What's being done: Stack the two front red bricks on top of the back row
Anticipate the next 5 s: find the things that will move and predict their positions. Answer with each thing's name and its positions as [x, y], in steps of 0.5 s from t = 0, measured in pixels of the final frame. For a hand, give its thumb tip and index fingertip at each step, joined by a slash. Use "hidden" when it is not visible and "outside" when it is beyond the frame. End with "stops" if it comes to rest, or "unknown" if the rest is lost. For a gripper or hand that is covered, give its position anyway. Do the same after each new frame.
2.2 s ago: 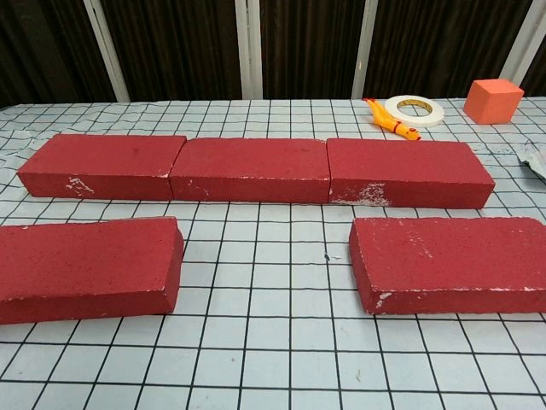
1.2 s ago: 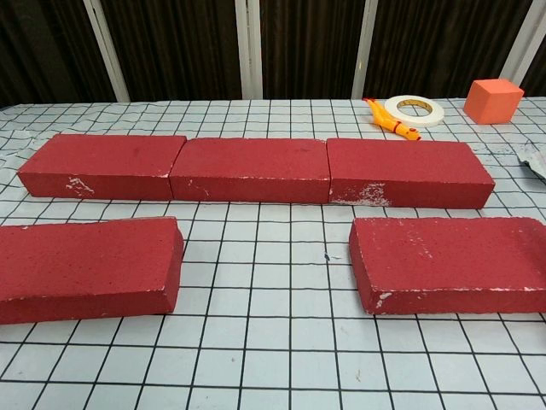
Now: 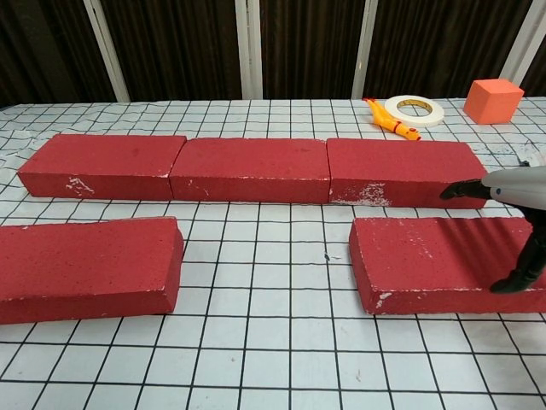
red brick with chipped edges: [462, 264] [463, 264] [463, 263] [460, 239] [452, 145] [375, 111] [334, 124] [328, 133] [329, 140] [338, 140] [343, 144]
right robot hand: [491, 289]/[440, 196] [481, 299]/[431, 209] [478, 299]/[429, 214] [471, 270]/[426, 192] [459, 168]/[420, 101] [375, 126]/[354, 68] [334, 137]/[319, 83] [328, 146]/[314, 96] [329, 153]/[316, 106] [338, 153]/[324, 107] [343, 156]/[329, 111]

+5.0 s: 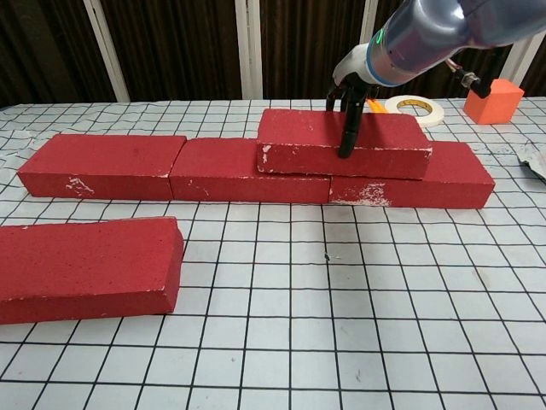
right robot hand: [343, 156]/[329, 111] [340, 161]/[326, 114] [340, 161]/[326, 114] [338, 159]/[324, 108] [349, 136]/[330, 79] outside outside outside outside outside outside
left robot hand: outside outside outside outside outside outside outside [0, 261]/[17, 165] [7, 287]/[50, 186] [28, 301]/[87, 200] [49, 298]/[104, 202]

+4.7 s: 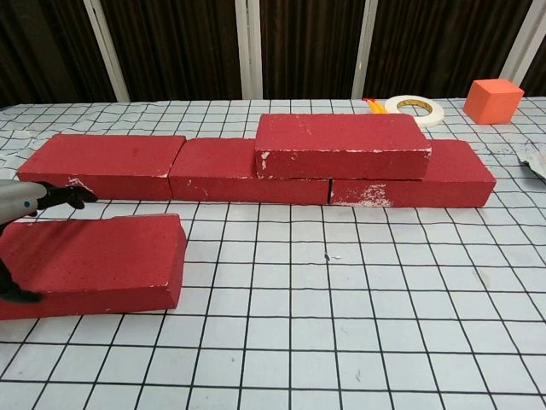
red brick: [70, 266] [76, 262] [79, 261] [79, 258] [82, 253] [83, 251] [85, 236] [71, 156] [97, 81] [114, 92] [125, 106]
left robot hand: [40, 298]/[96, 200] [55, 297]/[109, 204] [61, 294]/[113, 201] [58, 293]/[113, 202] [62, 283]/[114, 195] [68, 282]/[118, 193] [67, 266]/[121, 176] [39, 179]/[111, 96] [79, 98]/[136, 26] [99, 107]/[152, 41] [111, 119]/[161, 59]

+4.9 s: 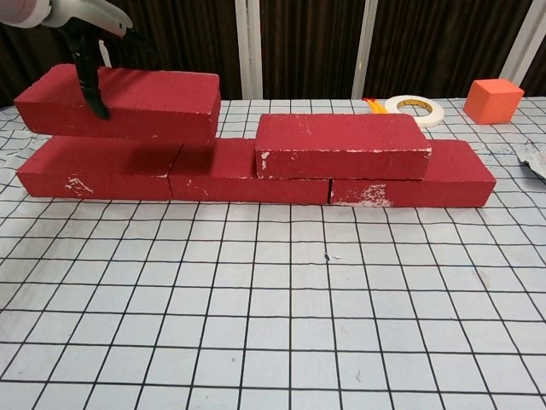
red brick: [121, 104] [138, 113] [154, 121] [164, 128] [166, 132] [168, 136] [170, 138] [169, 140] [168, 141] [170, 143] [173, 143]
left robot hand: [108, 118]/[159, 56] [125, 126]/[170, 67] [140, 134]/[184, 79] [150, 141]/[193, 88] [153, 145]/[195, 93] [155, 149]/[197, 96] [157, 152]/[199, 98] [157, 154]/[198, 100] [154, 155]/[196, 101] [156, 157]/[197, 103] [160, 157]/[198, 104]

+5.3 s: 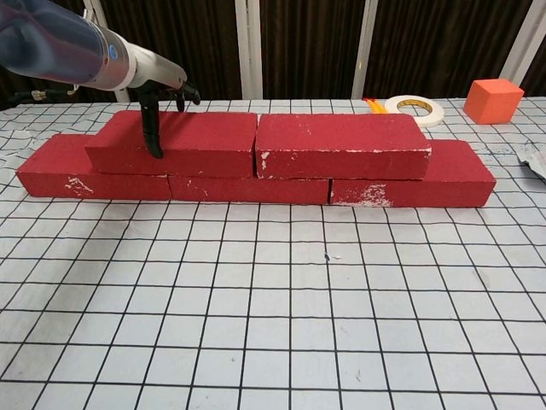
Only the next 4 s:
left robot hand: [160, 157]/[198, 104] [135, 134]/[180, 73] [5, 155]/[49, 86] [19, 186]/[71, 129] [31, 194]/[84, 135] [39, 198]/[91, 138] [42, 199]/[94, 138] [44, 198]/[95, 138] [22, 181]/[69, 117]

